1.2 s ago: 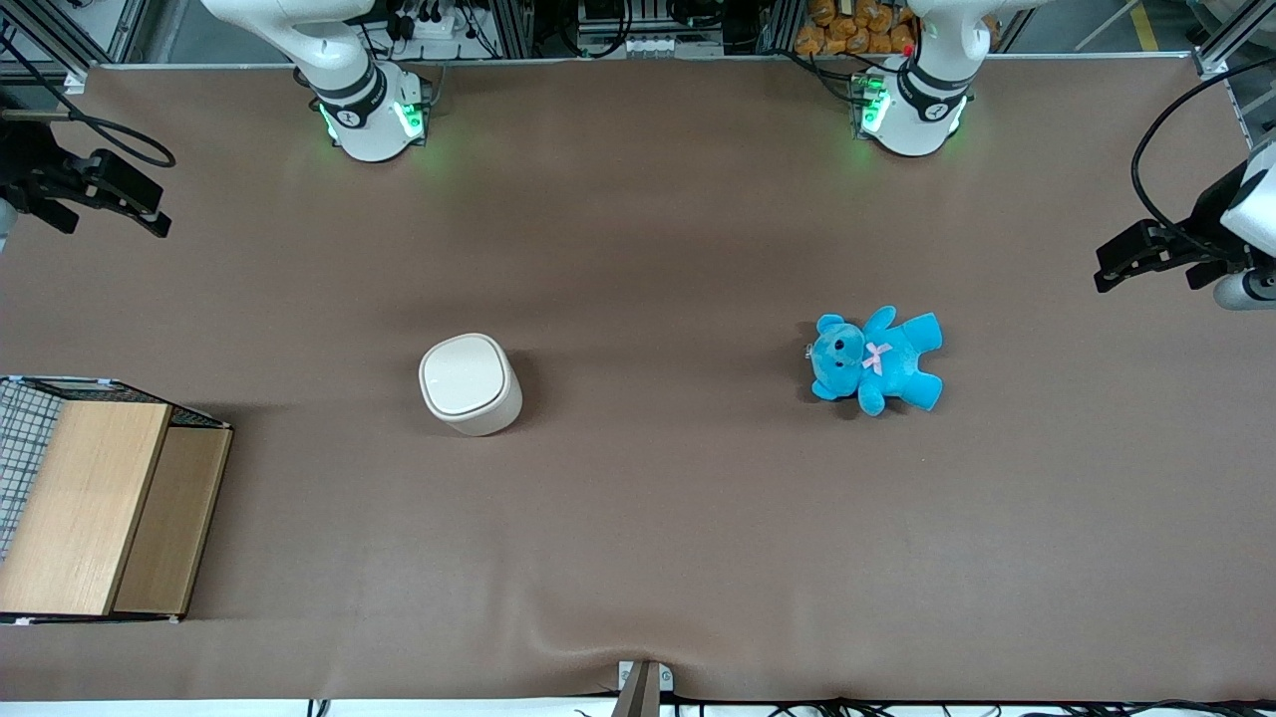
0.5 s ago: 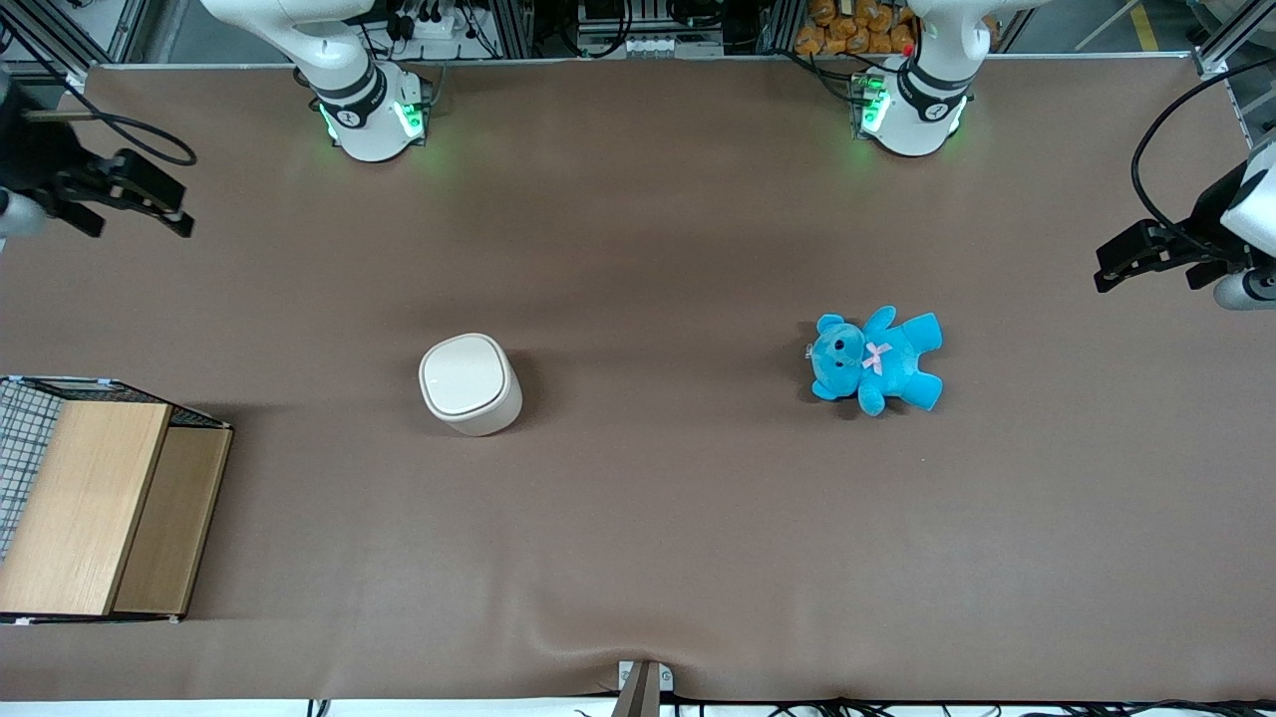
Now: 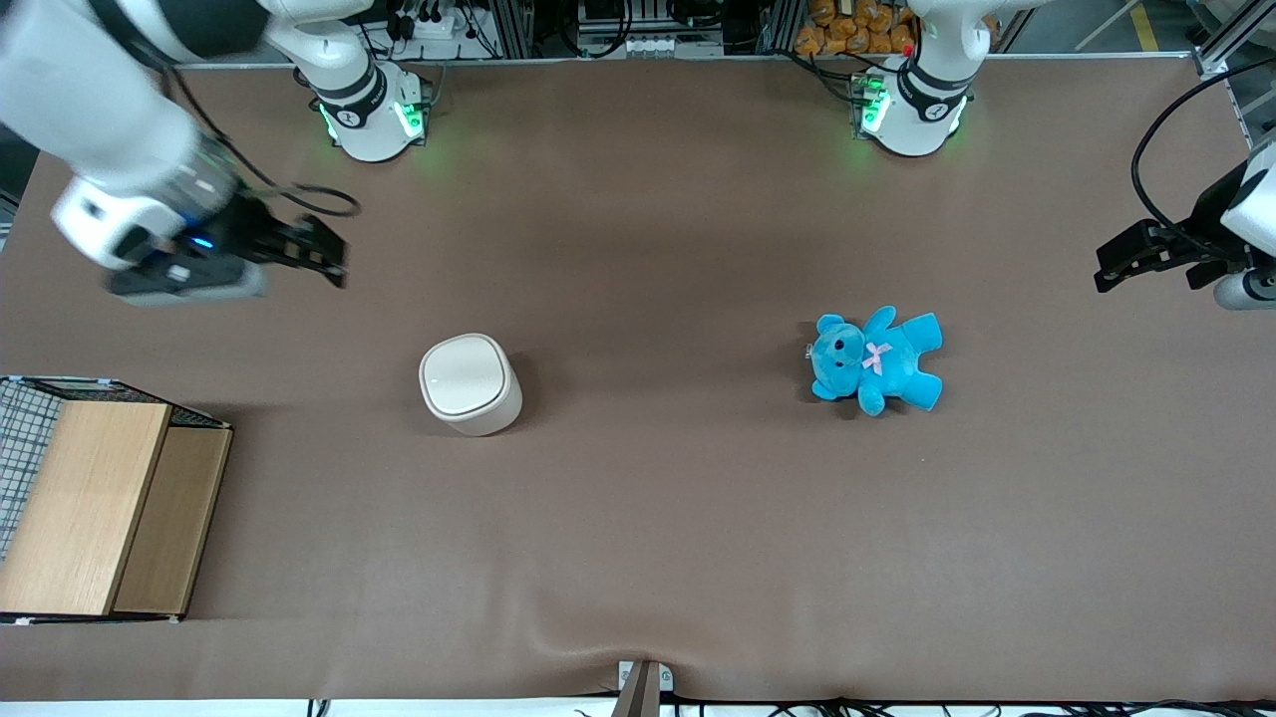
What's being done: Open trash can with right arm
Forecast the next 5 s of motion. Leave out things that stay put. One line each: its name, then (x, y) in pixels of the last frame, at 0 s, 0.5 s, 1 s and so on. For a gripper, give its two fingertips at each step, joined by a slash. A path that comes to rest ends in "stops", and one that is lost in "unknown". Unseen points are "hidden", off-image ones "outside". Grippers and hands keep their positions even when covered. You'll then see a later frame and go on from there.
gripper: (266, 290)/(341, 282) (392, 341)/(425, 336) (421, 363)/(422, 363) (431, 379)/(432, 378) (434, 385)/(434, 385) (430, 388)/(430, 388) (432, 391)/(432, 391) (387, 381)/(428, 377) (272, 348)/(348, 344) (144, 278)/(227, 273) (95, 251)/(182, 243)

